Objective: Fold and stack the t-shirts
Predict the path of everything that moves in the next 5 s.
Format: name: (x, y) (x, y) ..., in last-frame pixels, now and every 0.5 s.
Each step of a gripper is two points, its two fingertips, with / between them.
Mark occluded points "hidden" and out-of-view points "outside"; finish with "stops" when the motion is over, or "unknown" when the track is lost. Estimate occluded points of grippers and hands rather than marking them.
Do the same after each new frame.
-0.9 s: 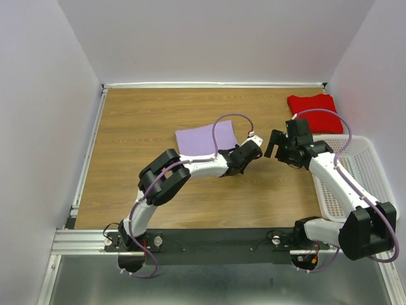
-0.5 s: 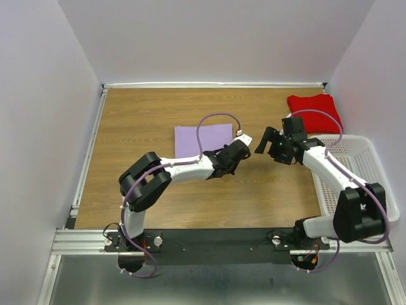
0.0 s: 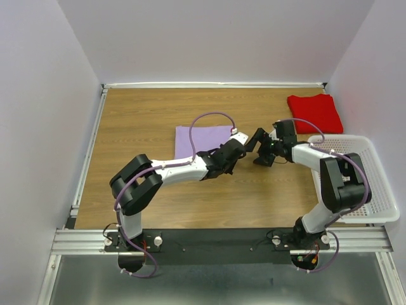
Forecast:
folded purple t-shirt: (204, 144) (206, 145) (212, 146) (233, 137) (266, 119) (281, 114) (293, 113) (301, 113) (308, 114) (313, 116) (315, 115)
robot's left gripper: (228, 164)/(228, 164) (229, 163)/(229, 163) (227, 159)/(237, 164) (176, 126)/(197, 127) (144, 144)/(165, 142) stops
robot's right gripper: (241, 150)/(253, 160) (217, 148)/(225, 155) (222, 153)/(222, 153) (248, 136)/(248, 136) (284, 112)/(284, 112) (296, 102)/(296, 102) (308, 101)/(308, 101) (318, 101)/(318, 101) (326, 103)/(326, 103) (328, 112)/(339, 110) (339, 102)/(358, 103)

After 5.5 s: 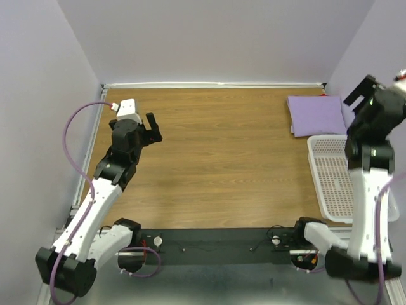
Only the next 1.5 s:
robot's left gripper: (134, 129)/(157, 125) (106, 139)/(128, 129) (92, 156)/(112, 145) (93, 157)/(113, 146)
robot's right gripper: (362, 90)/(388, 106) (361, 142)/(388, 158) (340, 147)/(367, 158) (330, 148)/(357, 155)

